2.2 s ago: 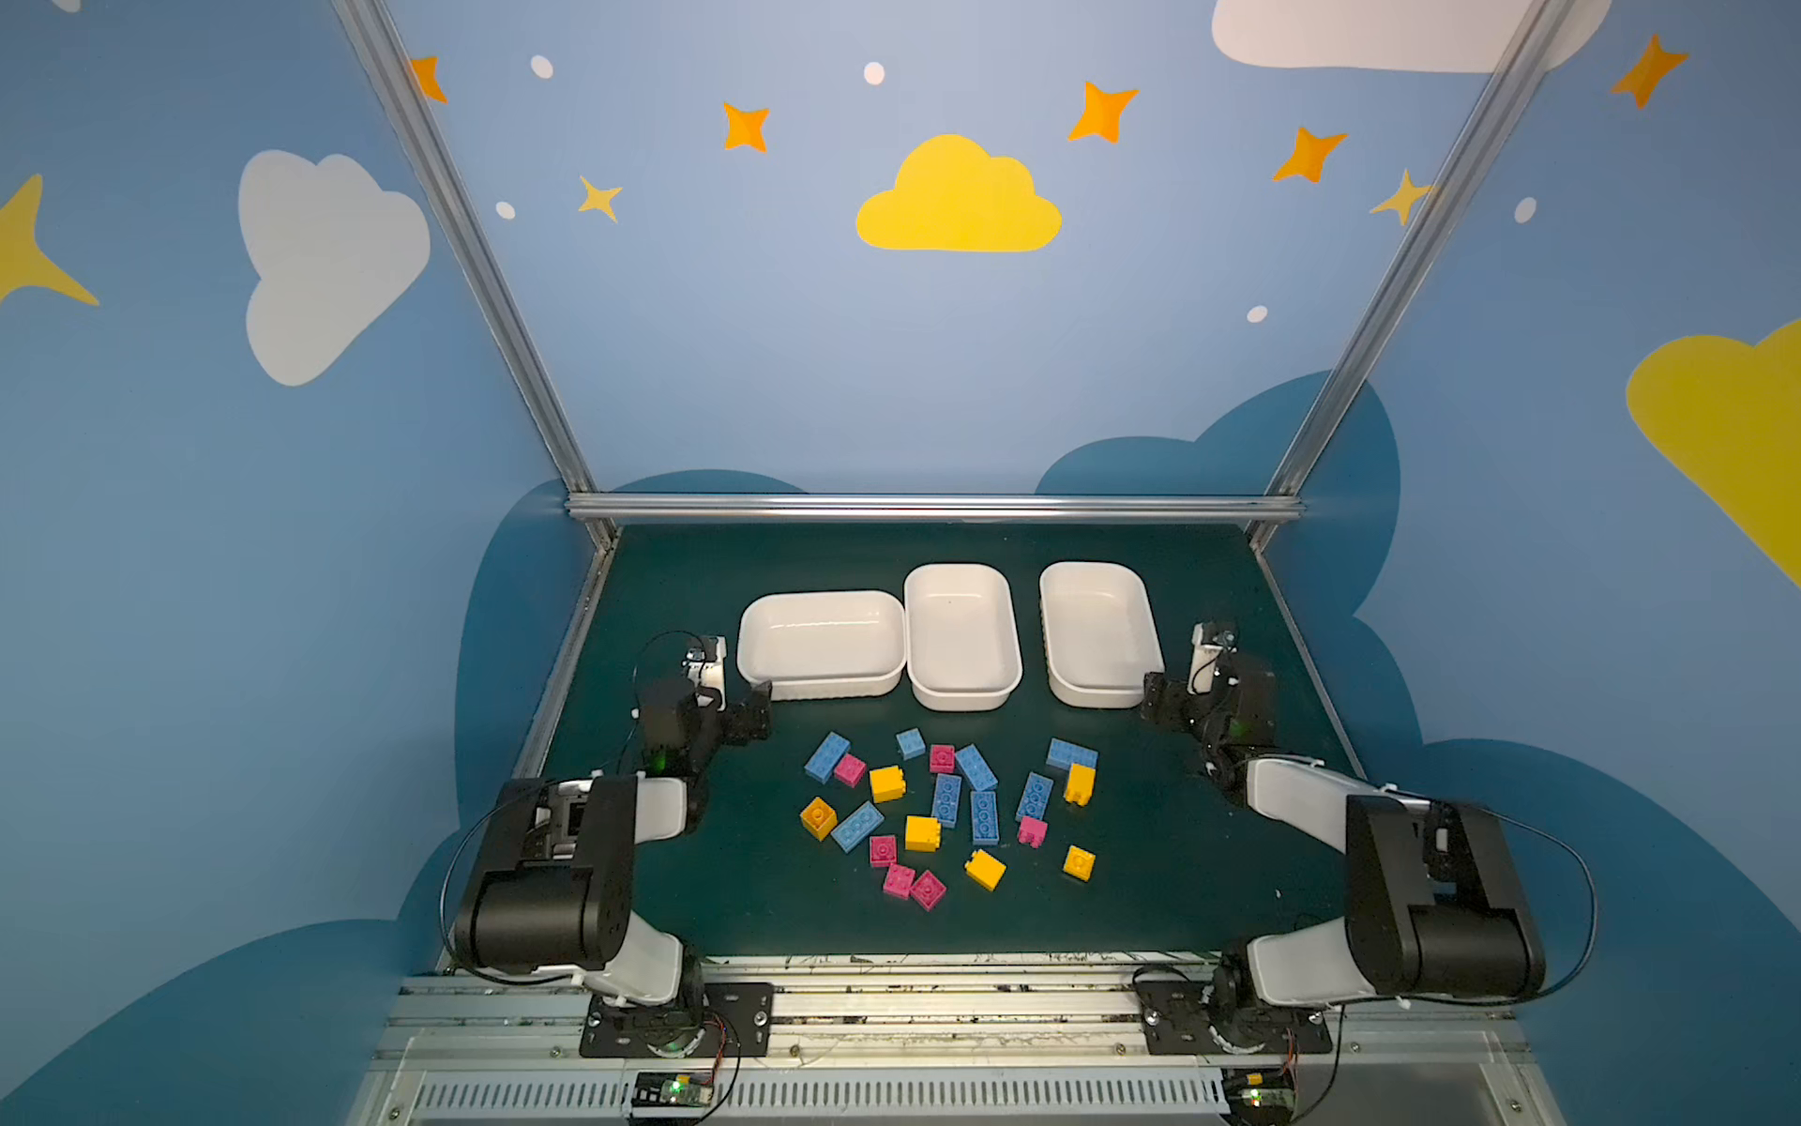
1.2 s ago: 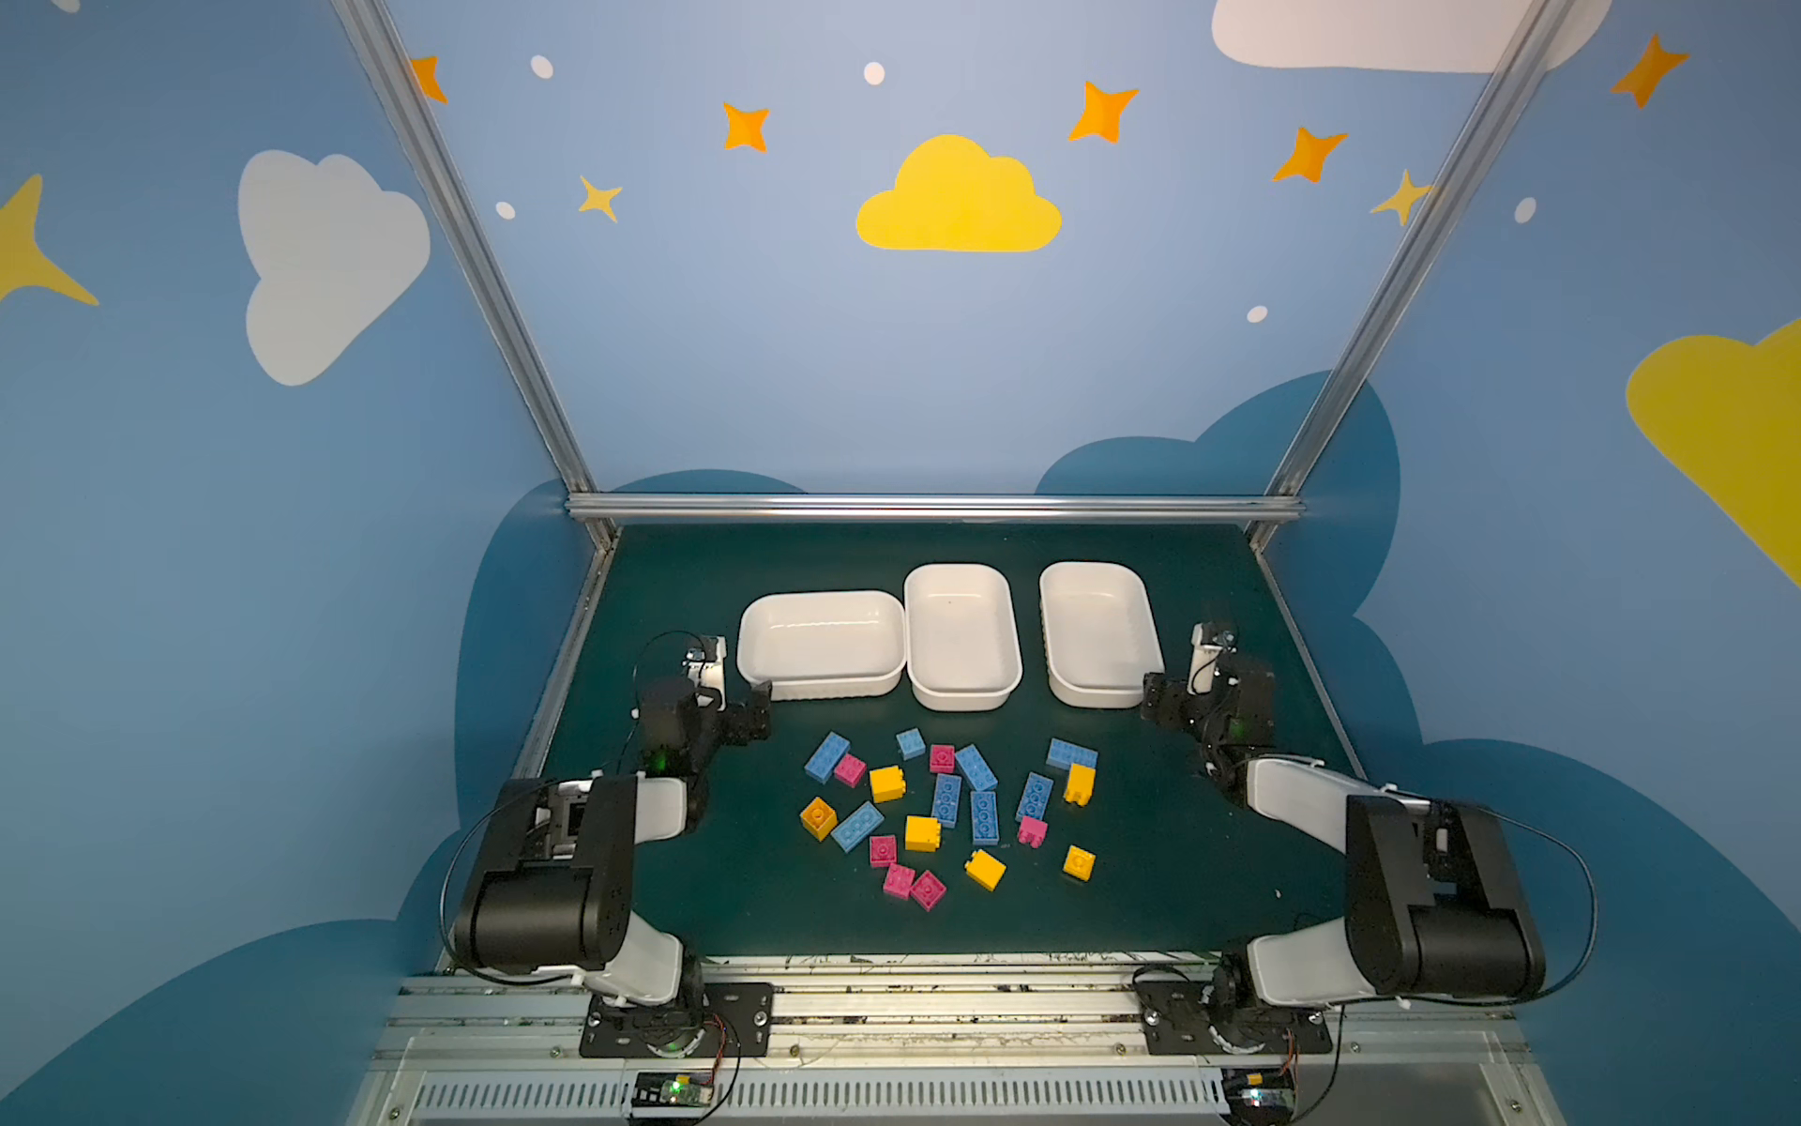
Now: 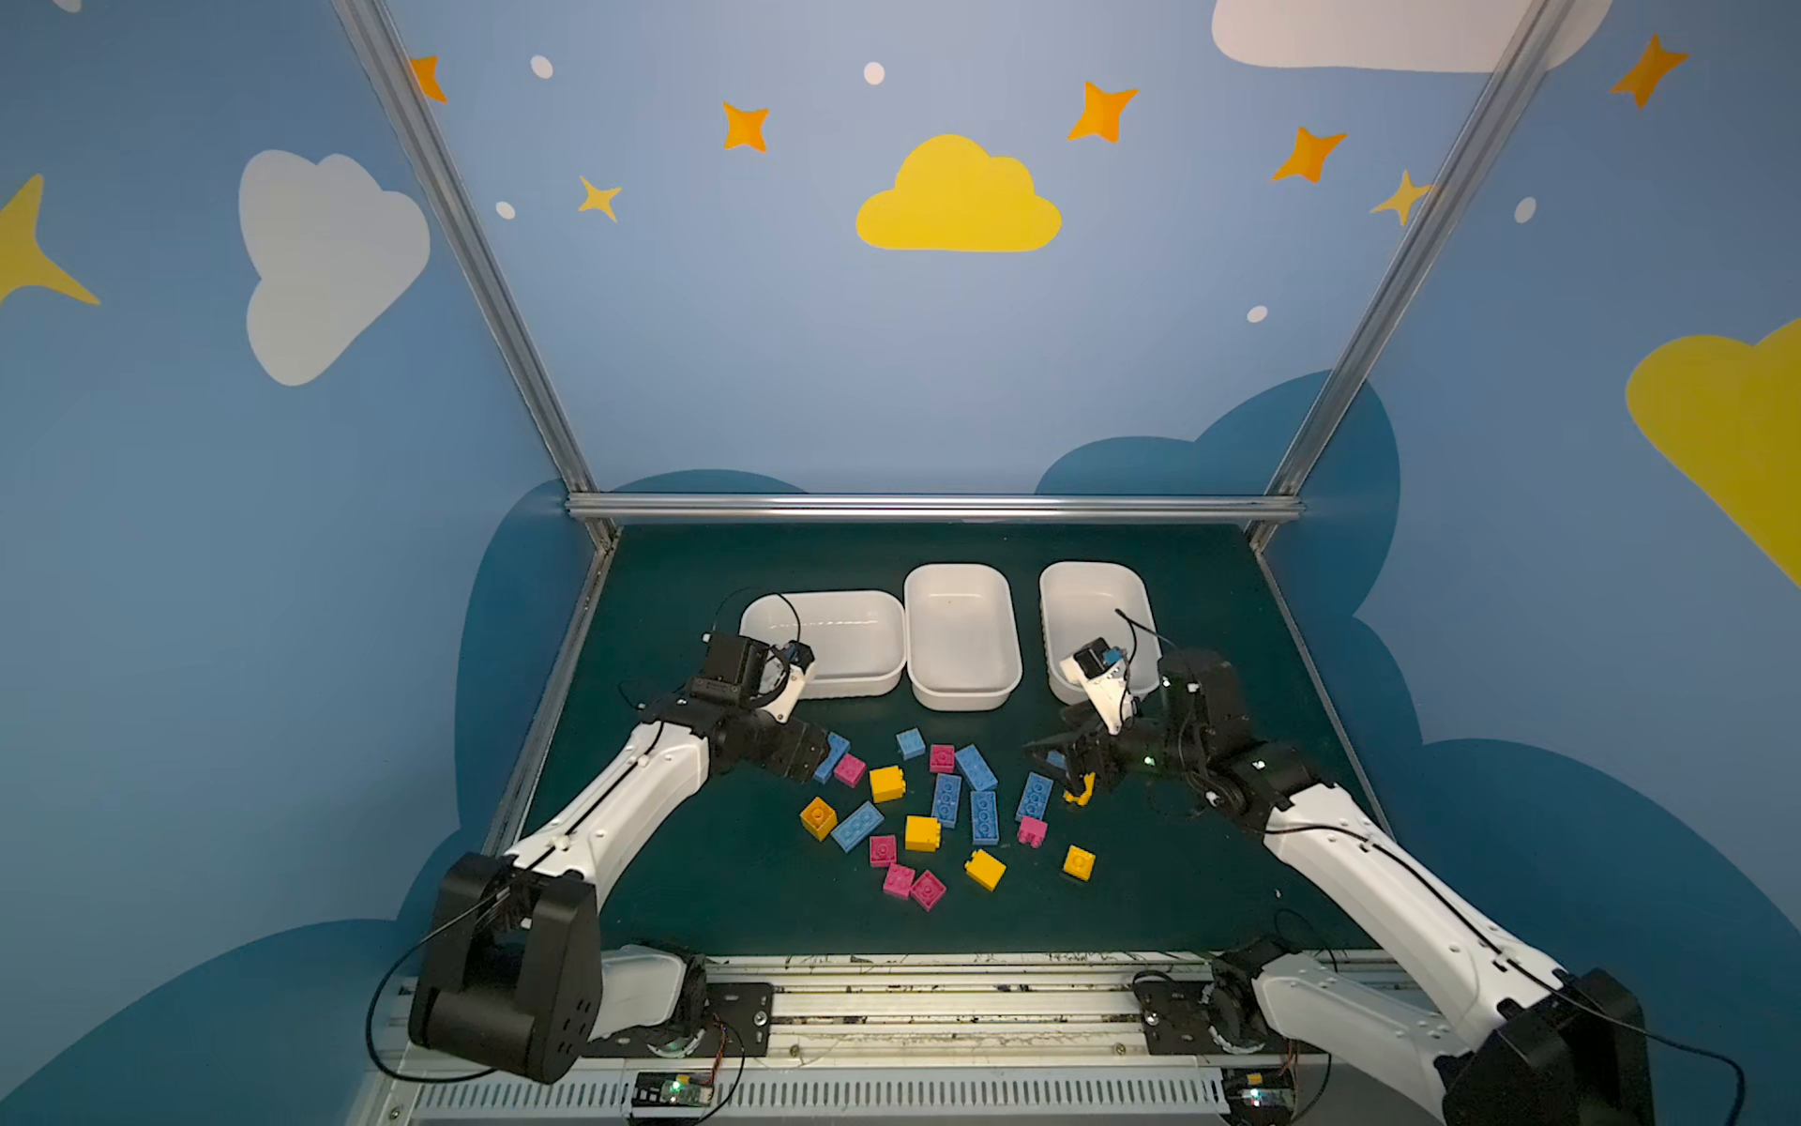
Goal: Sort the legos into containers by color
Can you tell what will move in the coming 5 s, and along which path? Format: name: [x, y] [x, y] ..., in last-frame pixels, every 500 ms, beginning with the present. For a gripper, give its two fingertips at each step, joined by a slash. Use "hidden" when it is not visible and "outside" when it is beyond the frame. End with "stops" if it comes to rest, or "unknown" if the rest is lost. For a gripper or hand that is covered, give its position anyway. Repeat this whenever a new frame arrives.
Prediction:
long blue brick: [827, 757] [827, 757] [827, 756] [827, 754] hidden hidden [794, 659] hidden hidden [794, 656] [794, 656]
left gripper: [810, 780]/[830, 735] [807, 790]/[834, 752] [807, 791]/[836, 761] [813, 777]/[836, 757] [812, 722]/[835, 703] [801, 668]/[826, 663] [786, 662]/[824, 665] [791, 715]/[837, 713] [789, 768]/[841, 767] [774, 804]/[834, 810] [787, 807]/[826, 814]

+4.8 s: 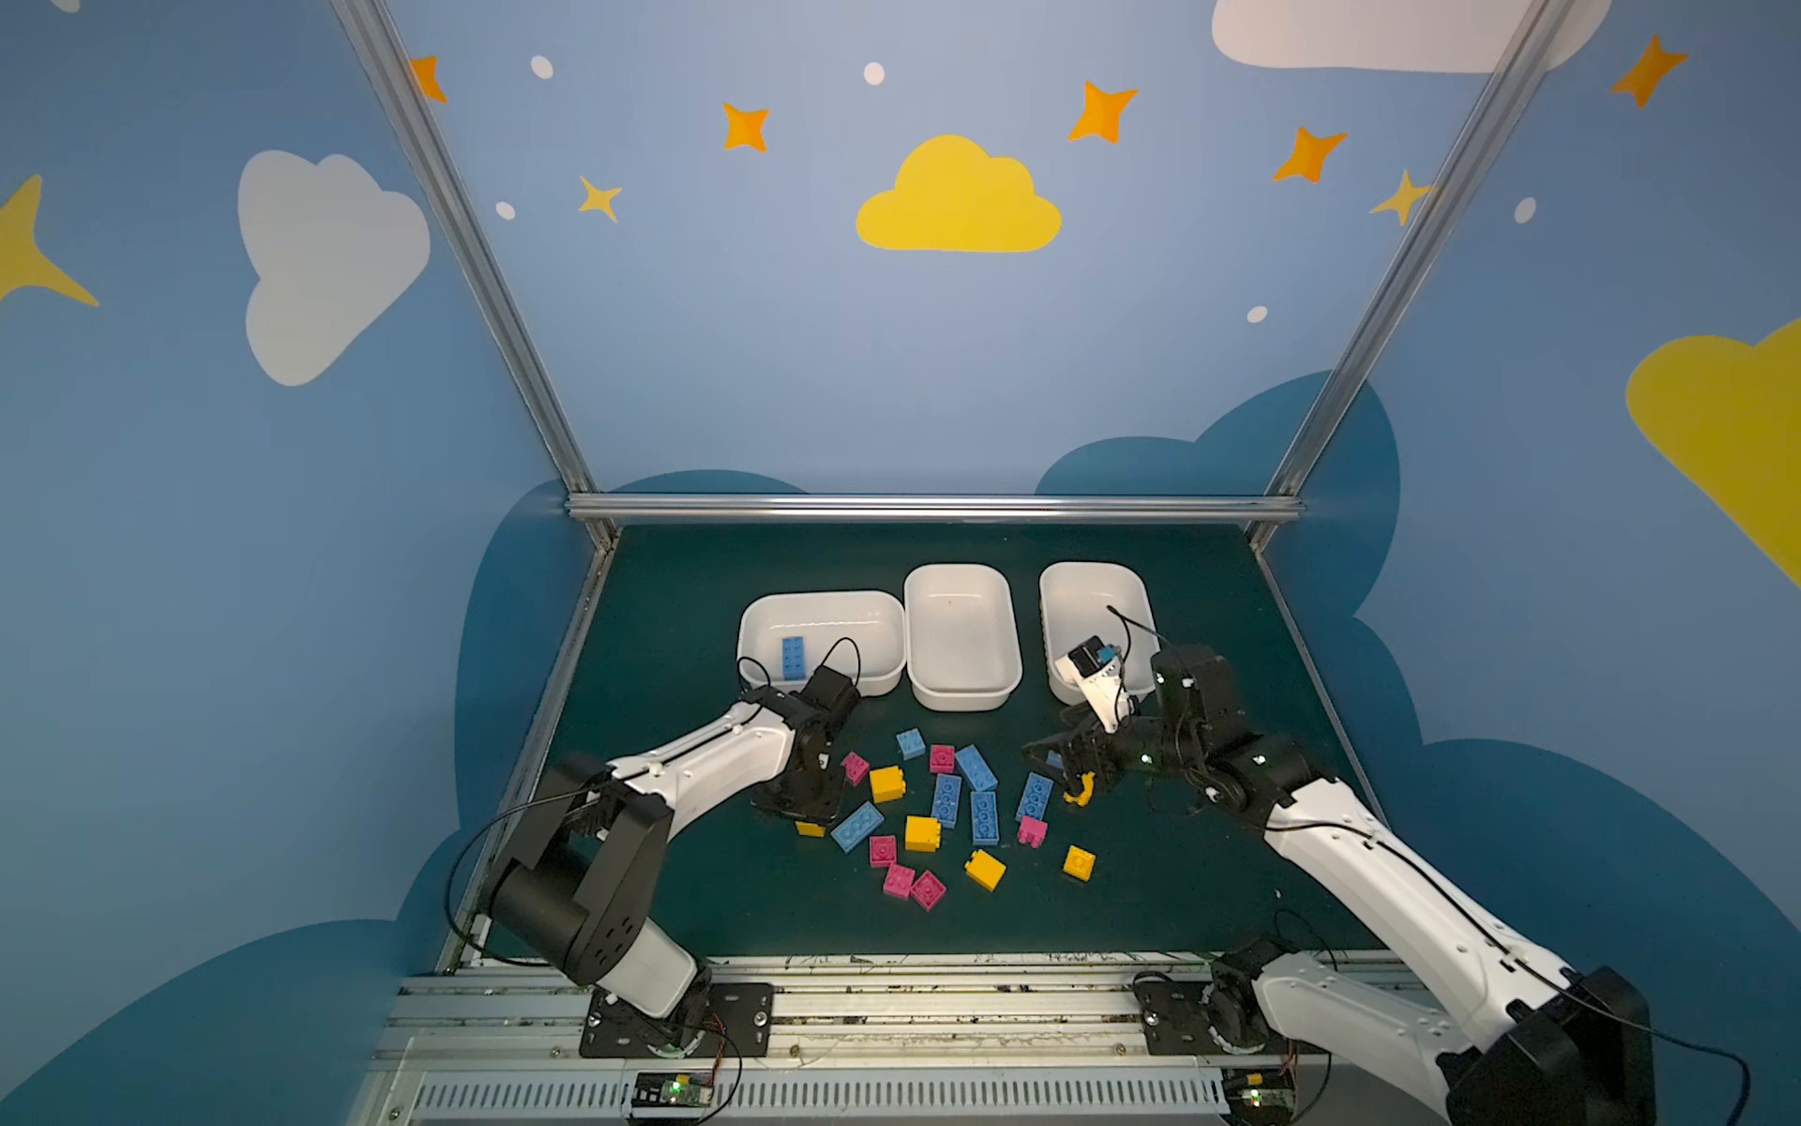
yellow brick: [810, 819] [805, 811] hidden hidden hidden [937, 616] stops
left gripper: [788, 811]/[827, 816] [785, 802]/[824, 811] [844, 695]/[878, 698] [924, 626]/[955, 628] [931, 629]/[963, 633] [924, 621]/[970, 629] [868, 697]/[918, 708] [821, 750]/[872, 770] [827, 764]/[862, 778] [842, 754]/[872, 764] [889, 713]/[917, 719]
right gripper: [1061, 788]/[1024, 746] [1061, 788]/[1024, 746] [1069, 760]/[1036, 718] [1083, 711]/[1050, 672] [1084, 707]/[1050, 668] [1086, 709]/[1052, 672] [1093, 728]/[1055, 690] [1081, 748]/[1044, 709] [1078, 754]/[1041, 714] [1084, 750]/[1048, 711] [1107, 734]/[1071, 695]

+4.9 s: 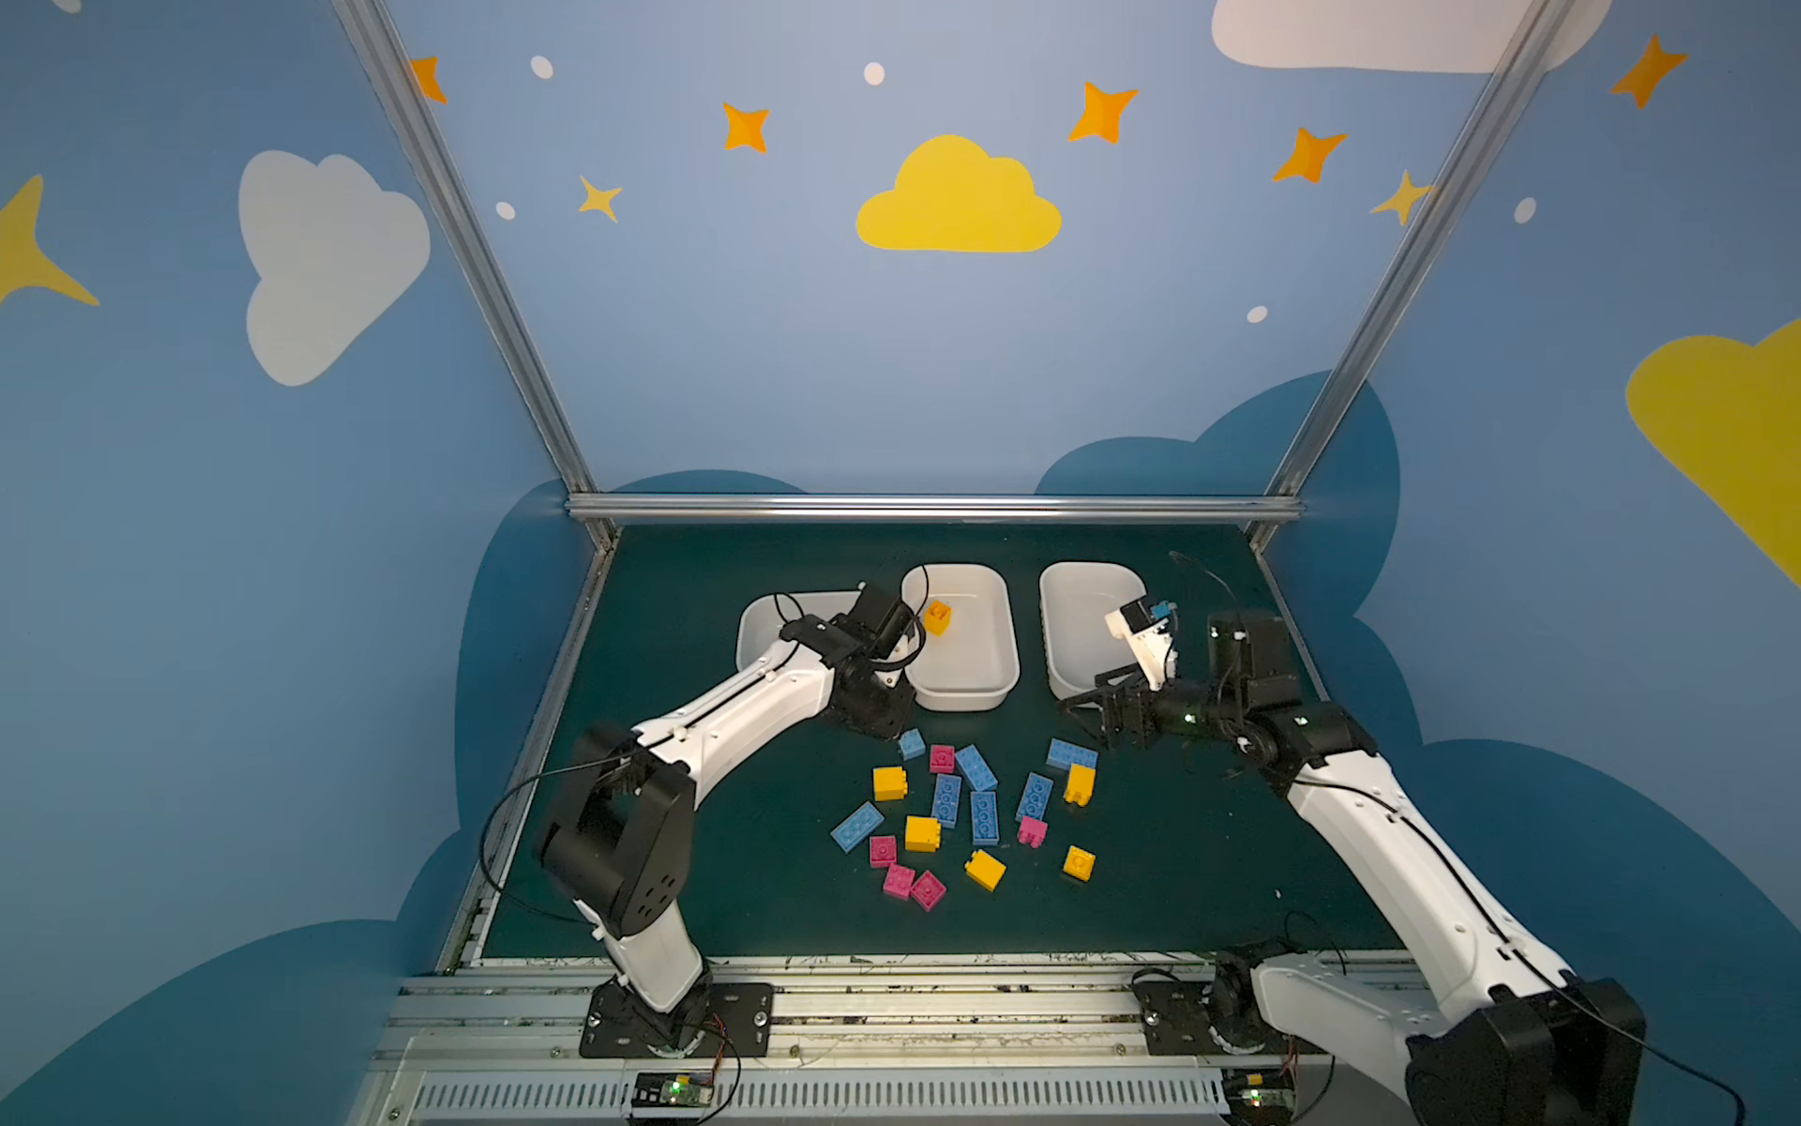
left gripper: [870, 726]/[898, 732] [966, 662]/[992, 666] [1036, 619]/[1061, 623] [1046, 620]/[1071, 625] [1040, 620]/[1077, 625] [981, 668]/[1026, 672] [908, 732]/[957, 736] [864, 776]/[913, 783] [865, 790]/[903, 800] [877, 771]/[905, 779] [913, 702]/[941, 711]
right gripper: [1100, 740]/[1064, 701] [1136, 710]/[1103, 669] [1158, 689]/[1127, 646] [1157, 687]/[1126, 645] [1157, 689]/[1126, 647] [1144, 712]/[1108, 670] [1124, 736]/[1086, 696] [1105, 750]/[1069, 711] stops

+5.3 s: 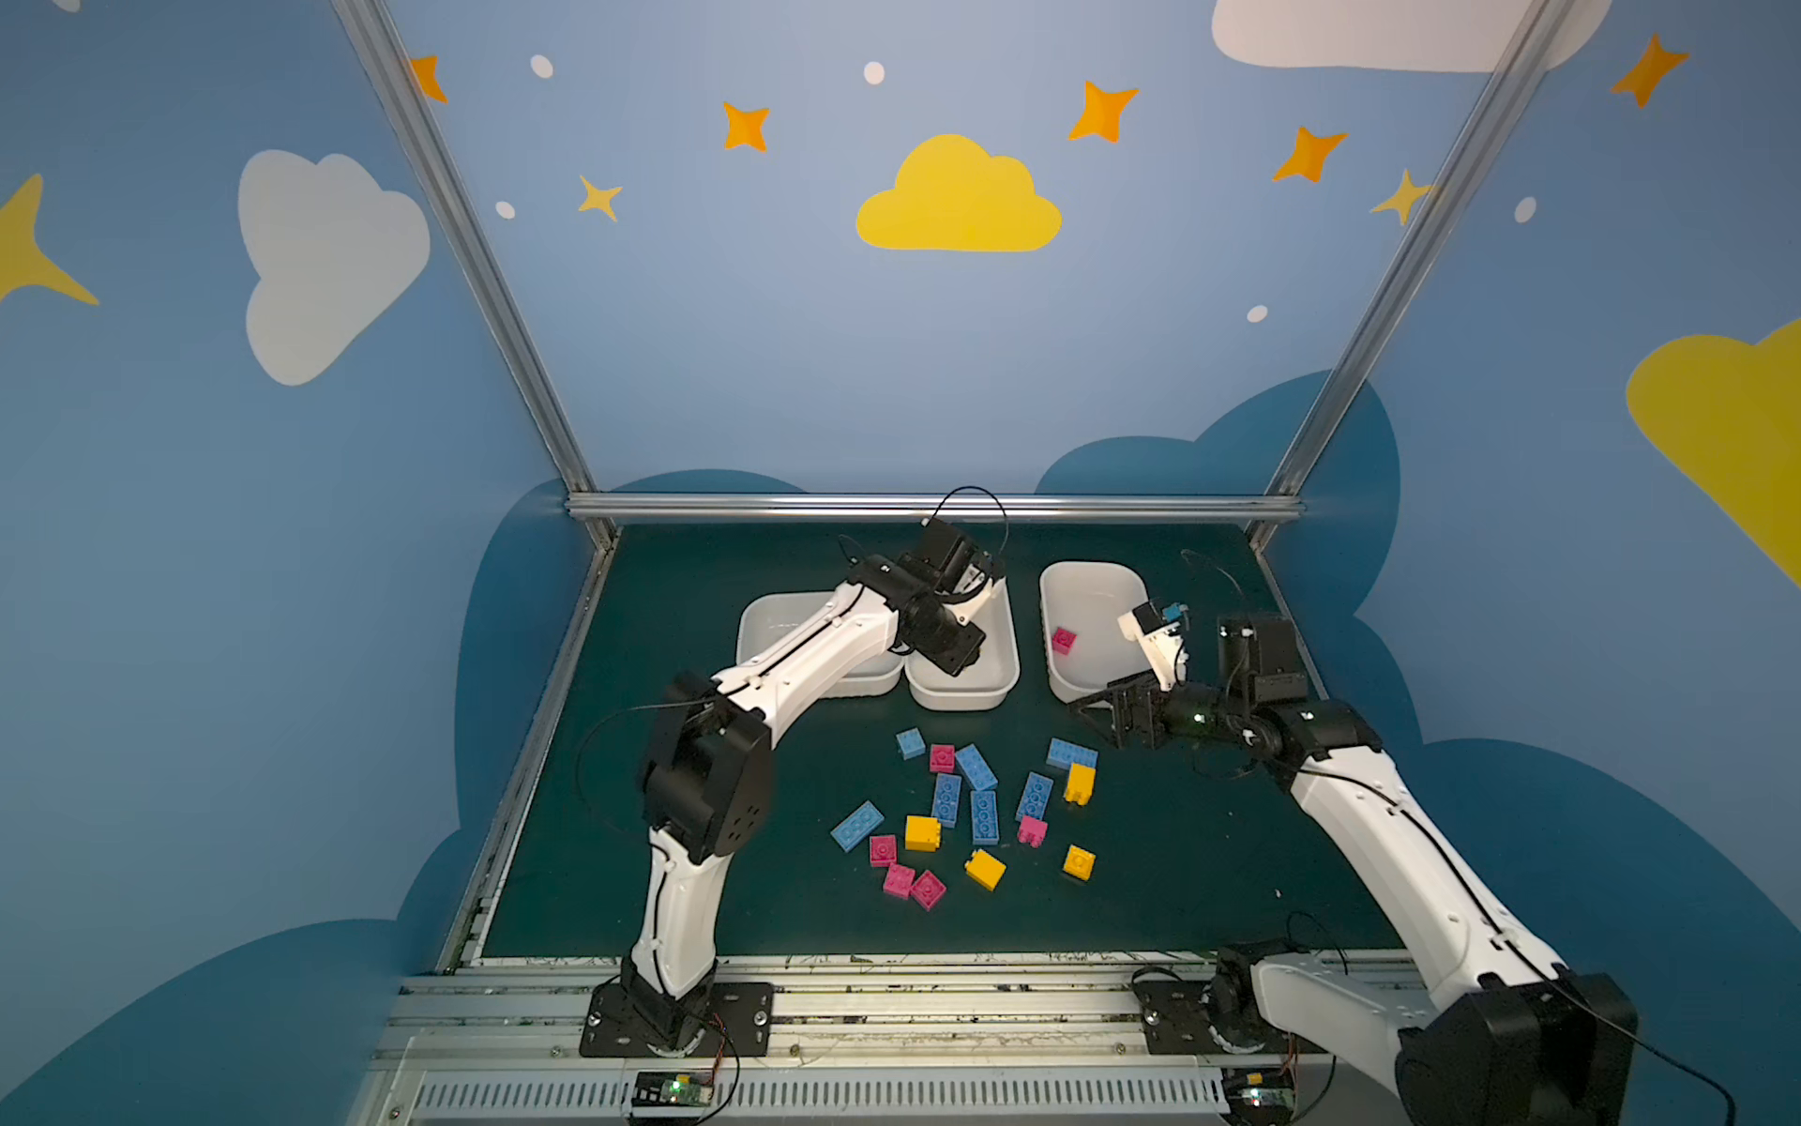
long blue brick: [855, 828] [855, 828] [855, 828] [855, 828] [855, 828] [855, 828] [855, 828] [853, 825] [850, 822] [836, 720] [823, 646]
left gripper: [934, 662]/[962, 670] [932, 646]/[962, 655] [923, 633]/[955, 644] [917, 631]/[965, 644] [872, 714]/[920, 726] [830, 792]/[880, 811] [831, 817]/[868, 834] [833, 814]/[865, 830] [833, 808]/[864, 822] [818, 715]/[851, 723] [804, 645]/[837, 647]
right gripper: [1109, 740]/[1072, 701] [1111, 739]/[1073, 701] [1114, 738]/[1075, 701] [1114, 738]/[1075, 701] [1114, 741]/[1074, 702] [1099, 750]/[1060, 713] [1095, 754]/[1056, 717] [1095, 754]/[1055, 718] [1095, 754]/[1055, 718] [1073, 733]/[1030, 699] [1054, 712]/[1009, 681]

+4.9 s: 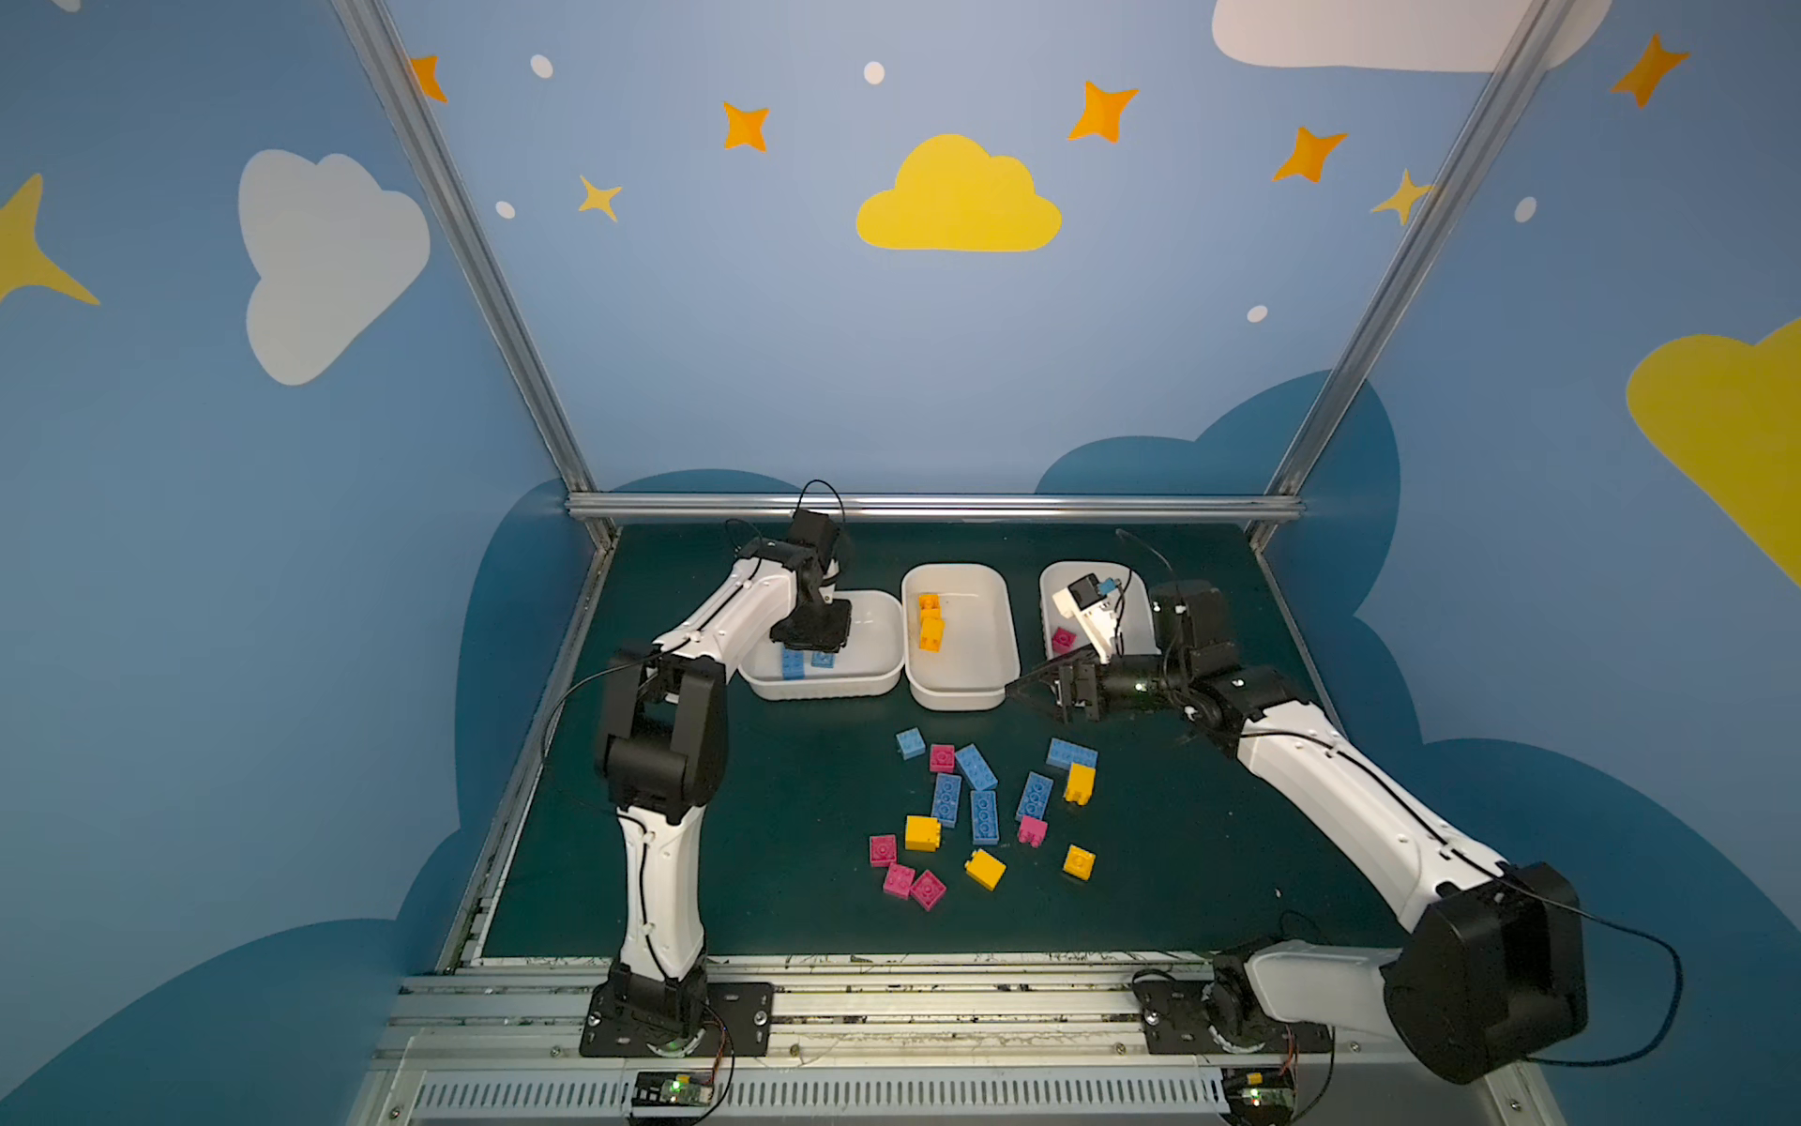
small blue brick: [909, 743] [909, 743] [909, 743] [909, 743] [909, 743] [909, 744] [904, 740] [865, 692] [835, 634] stops
left gripper: [802, 645]/[836, 647] [796, 643]/[830, 646] [786, 637]/[831, 640] [814, 687]/[867, 687] [856, 738]/[909, 732] [885, 743]/[936, 733] [887, 737]/[921, 735] [848, 689]/[882, 689] [819, 631]/[852, 631] [813, 635]/[850, 635] [809, 642]/[850, 631]
right gripper: [1055, 715]/[1010, 684] [1053, 709]/[1007, 678] [1054, 711]/[1009, 680] [1055, 723]/[1010, 692] [1057, 735]/[1012, 703] [1061, 741]/[1016, 707] [1061, 743]/[1017, 709] [1064, 740]/[1022, 704] [1063, 740]/[1021, 704] [1061, 740]/[1016, 707] [1048, 756]/[1004, 723]

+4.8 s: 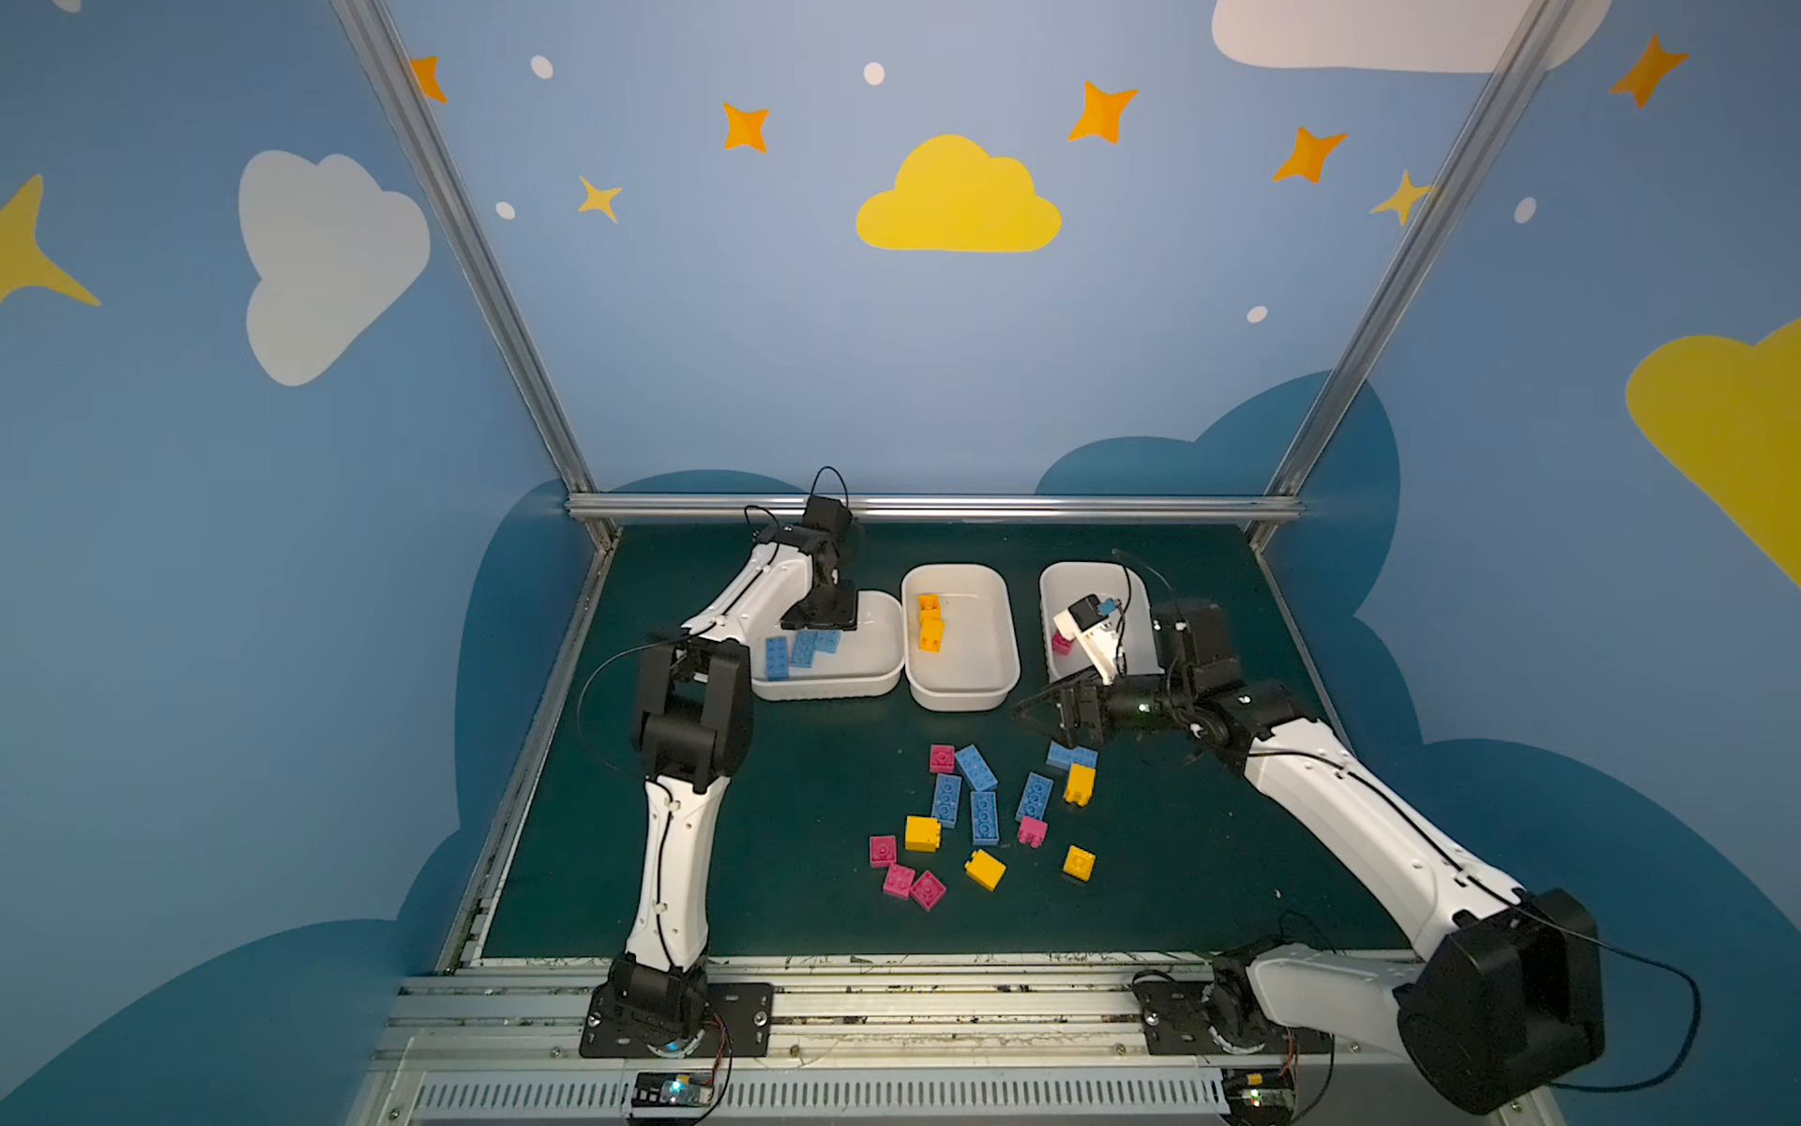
pink brick: [881, 850] [881, 850] [881, 850] [881, 850] hidden hidden hidden hidden hidden [1061, 622] hidden
left gripper: [799, 628]/[850, 628] [827, 670]/[850, 636] [805, 684]/[830, 658] [800, 691]/[825, 669] [800, 692]/[825, 670] [806, 690]/[831, 668] [828, 687]/[855, 665] [862, 691]/[890, 669] stops
right gripper: [1061, 740]/[1016, 707] [1022, 788]/[979, 754] [953, 847]/[917, 825] [916, 866]/[880, 853] [907, 860]/[877, 849] [933, 820]/[903, 811] [1048, 716]/[1019, 705] [1100, 634]/[1072, 627] [1088, 615]/[1060, 611] [1095, 618]/[1051, 613] [1041, 716]/[1000, 697]

